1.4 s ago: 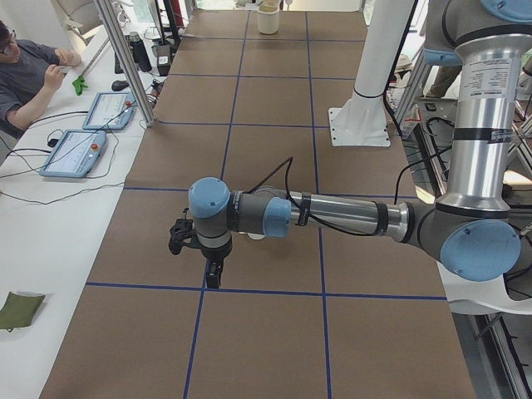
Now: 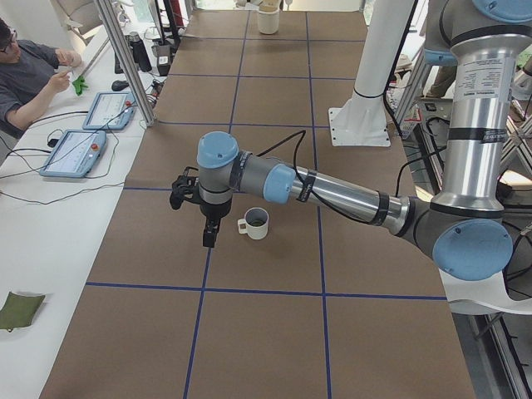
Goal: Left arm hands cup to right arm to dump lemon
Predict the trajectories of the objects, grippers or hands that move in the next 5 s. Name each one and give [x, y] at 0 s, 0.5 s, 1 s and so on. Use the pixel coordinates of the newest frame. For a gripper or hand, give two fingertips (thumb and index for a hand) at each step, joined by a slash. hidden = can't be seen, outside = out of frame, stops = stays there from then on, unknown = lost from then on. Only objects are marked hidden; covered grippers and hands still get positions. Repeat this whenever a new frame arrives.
white mug: [255, 224] [255, 224] [255, 224] [255, 224] [255, 223] [256, 221] [256, 220] [237, 193] [216, 164] [197, 136] [194, 117]
hand on the left: [66, 72]/[69, 75] [64, 70]/[68, 73] [62, 69]/[68, 72] [61, 70]/[67, 72] [59, 68]/[65, 72] [60, 68]/[65, 72] [61, 68]/[66, 72] [58, 67]/[63, 71] [54, 66]/[59, 70] stops
robot's left gripper: [211, 245]/[218, 219] [238, 220]/[239, 197] [246, 229]/[248, 207] [249, 233]/[251, 213] [252, 236]/[255, 217] [250, 240]/[253, 224] [255, 226]/[255, 224] [241, 203]/[241, 202] [213, 171]/[213, 170] [198, 137]/[198, 136] [195, 117]/[194, 116]
robot's right gripper: outside [247, 1]/outside [245, 4]/outside [242, 5]/outside [240, 5]/outside [240, 5]/outside [240, 4]/outside [236, 3]/outside [223, 17]/[217, 10] [215, 38]/[208, 28] [220, 63]/[212, 53]

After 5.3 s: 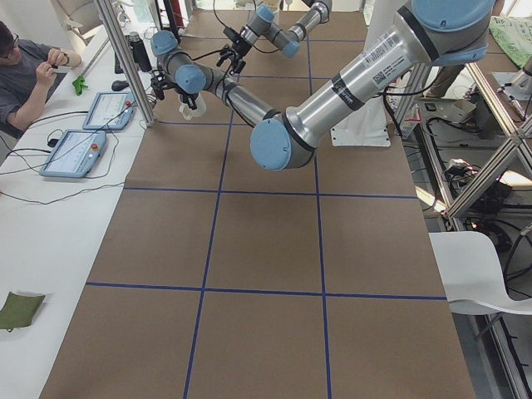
white mug: [193, 106] [199, 102] [206, 98] [212, 96] [216, 94] [220, 93] [223, 93] [225, 91] [227, 90] stops
robot's left gripper: [195, 108]/[195, 108] [203, 103]/[203, 102] [209, 102]/[209, 101] [213, 97]/[213, 96] [218, 96]/[218, 95] [222, 97]/[221, 96] [224, 96]/[224, 95] [226, 94]/[226, 94] [229, 94]/[229, 93] [231, 94]/[231, 93] [233, 93]/[233, 92]
robot's right gripper: [227, 75]/[218, 64] [239, 89]/[228, 77] [240, 94]/[229, 80] [238, 96]/[227, 82] stops

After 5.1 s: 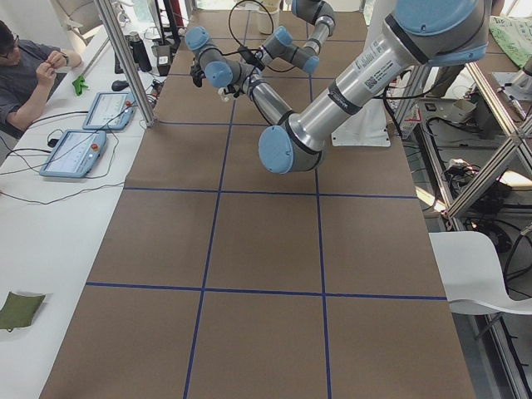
white mug: [230, 88] [230, 81] [230, 75] [235, 60] [243, 36] [252, 13] [258, 6] [263, 6] [265, 5] stops
robot's left gripper: [234, 92]/[234, 91] [236, 92]/[235, 82] [225, 92]/[222, 73] [206, 100]/[201, 80] [188, 135]/[187, 117] [192, 160]/[195, 141] [193, 163]/[197, 143] [193, 160]/[197, 141] [193, 158]/[197, 139] [193, 154]/[198, 135] [193, 152]/[198, 132]
robot's right gripper: [234, 94]/[224, 81] [233, 94]/[225, 82] [232, 90]/[224, 78] [228, 65]/[222, 54] [236, 28]/[231, 19] [254, 10]/[250, 5] [266, 10]/[263, 9] [265, 5]/[265, 6] outside/[266, 6] outside/[266, 4] outside/[267, 2]

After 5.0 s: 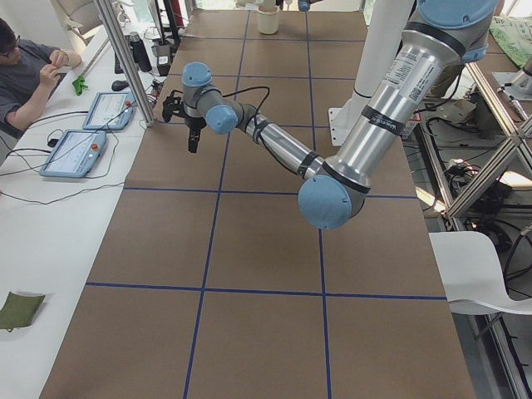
robot's left gripper: [193, 152]/[198, 132] [193, 150]/[198, 131] [195, 145]/[199, 126] [195, 138]/[199, 120] [196, 138]/[199, 119] [195, 138]/[199, 119] [195, 137]/[199, 118] [195, 137]/[199, 118] [196, 138]/[199, 120] [196, 141]/[200, 122] [197, 146]/[200, 127]
robot's right gripper: outside/[267, 2] outside outside outside outside outside outside outside outside outside outside

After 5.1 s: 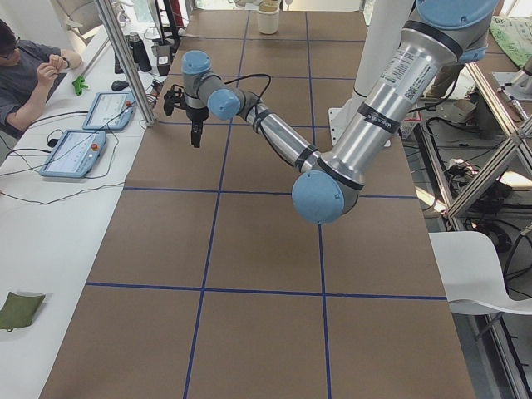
white mug: hidden [213, 15] [213, 27] [214, 47] [215, 64] hidden hidden [229, 86] stops
dark smartphone: [61, 70] [61, 70] [61, 70] [61, 70] [61, 70] [61, 69] [61, 69] [61, 69] [59, 67] [54, 64] [52, 63]
robot's left gripper: [197, 147]/[200, 128] [197, 147]/[201, 129] [197, 146]/[200, 128] [198, 136]/[200, 118] [204, 128]/[205, 108] [216, 110]/[215, 90] [225, 103]/[223, 82] [224, 99]/[223, 80] [227, 100]/[226, 82] [229, 99]/[228, 85] [230, 97]/[229, 87]
robot's right gripper: outside [220, 14]/[217, 7] [206, 37]/[202, 26] [205, 63]/[200, 49] [216, 81]/[211, 66] [227, 93]/[221, 77] stops

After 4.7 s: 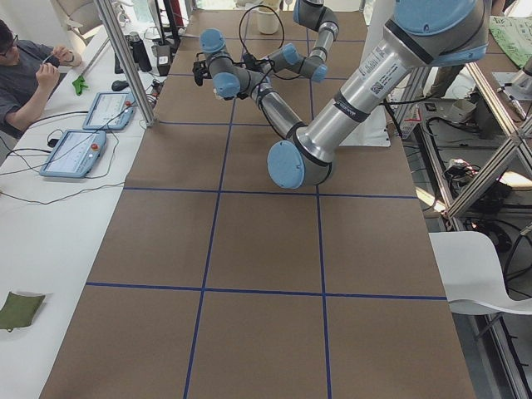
white mug: [229, 86] [229, 86] [229, 86] [227, 86] [213, 96] [192, 112] [179, 131] [198, 164] [217, 197] [235, 218] [251, 222]
dark smartphone: [52, 62] [53, 63] [54, 63] [56, 66] [58, 68] [60, 68] stops
hand on the left: [46, 64]/[52, 65] [47, 66]/[53, 67] [48, 68]/[54, 68] [47, 66]/[53, 68] [49, 66]/[55, 69] [54, 69]/[60, 71] [58, 71]/[63, 72] stops
robot's left gripper: [230, 99]/[229, 87] [230, 96]/[229, 87] [230, 92]/[230, 91] [230, 91]/[230, 90] [218, 91]/[217, 90] [199, 94]/[199, 93] [178, 136]/[178, 135] [185, 174]/[185, 173] [213, 210]/[213, 209] [239, 225]/[239, 224] [255, 225]/[255, 224]
robot's right gripper: [228, 94]/[222, 79] [228, 94]/[222, 79] [228, 95]/[222, 78] [229, 95]/[223, 77] [229, 95]/[223, 77] [230, 95]/[223, 77] [225, 92]/[218, 77] [216, 82]/[210, 69] [219, 55]/[215, 44] [224, 27]/[221, 19] [237, 19]/[234, 10]

